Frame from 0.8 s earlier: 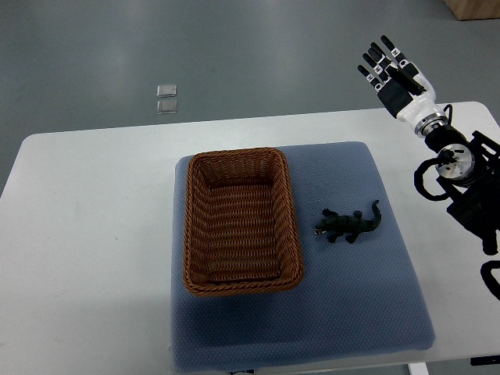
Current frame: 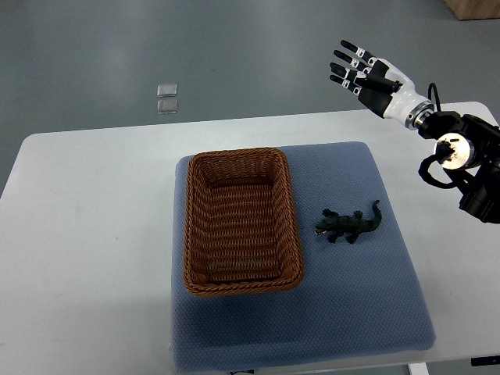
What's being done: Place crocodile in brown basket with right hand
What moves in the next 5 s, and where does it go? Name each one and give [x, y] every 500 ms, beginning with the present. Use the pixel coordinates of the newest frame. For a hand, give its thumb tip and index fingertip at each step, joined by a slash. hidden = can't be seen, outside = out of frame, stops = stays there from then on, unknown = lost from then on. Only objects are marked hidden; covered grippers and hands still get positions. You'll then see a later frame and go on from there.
dark green toy crocodile: [348, 223] [348, 223] [348, 223] [348, 223] [348, 223] [348, 224] [348, 223] [350, 202] [352, 181] [325, 145] [279, 170]
white and black five-fingered robot hand: [360, 81]/[343, 43] [327, 175]/[297, 130] [362, 200]/[327, 161] [379, 219]/[343, 188] [372, 230]/[336, 202] [368, 236]/[333, 210] [368, 233]/[336, 211] [372, 212]/[341, 190] [376, 192]/[347, 169] [351, 155]/[321, 132] [304, 179]/[276, 156]

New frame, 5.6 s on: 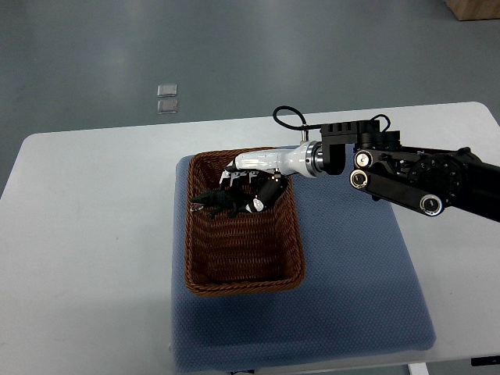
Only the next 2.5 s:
dark green toy crocodile: [224, 201] [229, 214] [236, 223] [242, 224] stops
white and black five-fingered robot hand: [248, 209]/[221, 186] [253, 218]/[225, 197] [258, 215]/[228, 193] [282, 180]/[253, 153] [332, 125]/[312, 94] [362, 92]/[348, 58]

